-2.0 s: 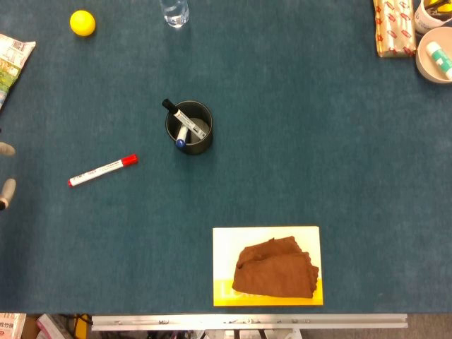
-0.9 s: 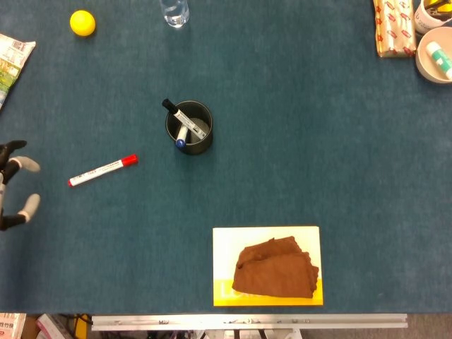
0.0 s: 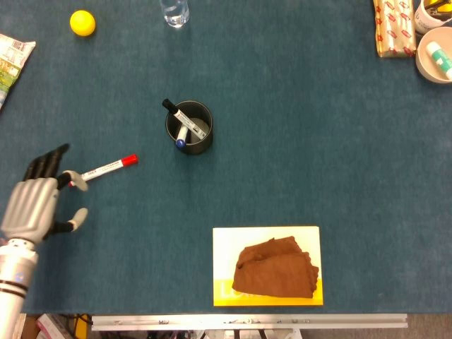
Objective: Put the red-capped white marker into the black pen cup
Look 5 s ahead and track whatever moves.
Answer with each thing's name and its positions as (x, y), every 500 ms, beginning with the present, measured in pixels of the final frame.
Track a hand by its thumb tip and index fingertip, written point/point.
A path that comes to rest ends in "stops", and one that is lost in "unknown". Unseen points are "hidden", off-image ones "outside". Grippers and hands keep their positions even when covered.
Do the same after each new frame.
five-fingered robot hand: (85, 210)/(85, 189) (102, 197)/(103, 176) (111, 190)/(112, 168) (113, 184)/(113, 161) (111, 182)/(111, 150) (116, 182)/(115, 145) (118, 179)/(116, 153) (114, 176)/(112, 154) (110, 171)/(110, 155) (108, 169)/(109, 157) (107, 169)/(107, 159)

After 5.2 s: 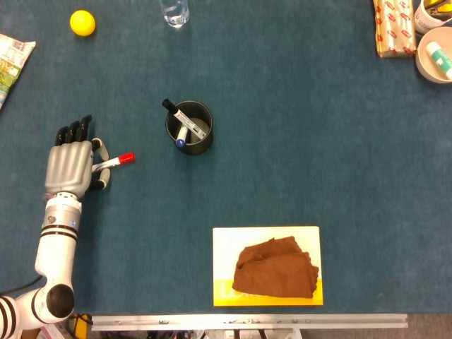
red-capped white marker: (100, 167) (106, 155) (116, 136) (141, 121) (164, 112) (176, 111) (190, 114) (195, 120) (191, 121) stops
five-fingered robot hand: (107, 169)/(107, 160) (114, 156)/(114, 146) (123, 139)/(122, 128) (144, 126)/(144, 115) (166, 118)/(167, 106) (177, 118)/(178, 106) (189, 120)/(190, 108) (195, 126)/(195, 113) (191, 131)/(189, 109) (179, 144)/(171, 95) (119, 145)/(124, 105)

